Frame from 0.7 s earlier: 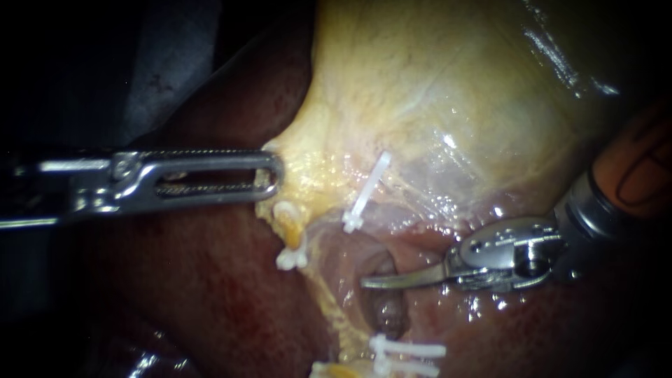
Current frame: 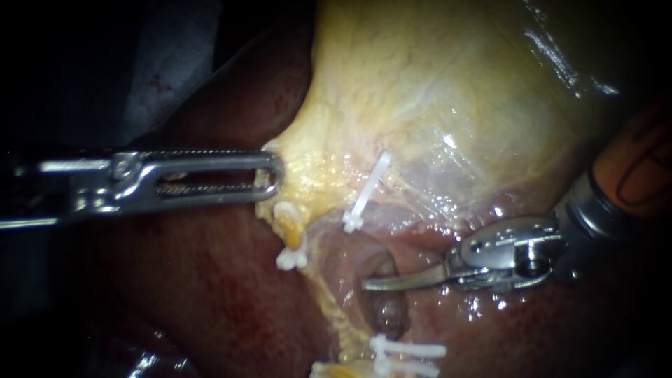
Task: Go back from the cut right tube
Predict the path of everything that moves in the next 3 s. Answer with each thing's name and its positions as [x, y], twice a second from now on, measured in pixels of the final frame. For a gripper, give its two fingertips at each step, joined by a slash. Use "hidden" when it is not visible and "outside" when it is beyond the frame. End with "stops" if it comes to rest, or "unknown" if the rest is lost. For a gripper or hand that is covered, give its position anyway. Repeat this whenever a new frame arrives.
yellow-green gallbladder: [446, 109] [446, 109] [446, 109] [446, 109] [448, 109] [462, 111] [471, 113]
left gripper: [281, 166]/[279, 183] [281, 166]/[279, 183] [281, 166]/[279, 183] [281, 164]/[279, 181] [286, 165]/[284, 182] [319, 175]/[317, 192] [360, 194]/[358, 209]
right gripper: [362, 282]/[362, 287] [362, 277]/[370, 313] [368, 269]/[381, 319] [438, 208]/[464, 275] [469, 169]/[497, 243] stops

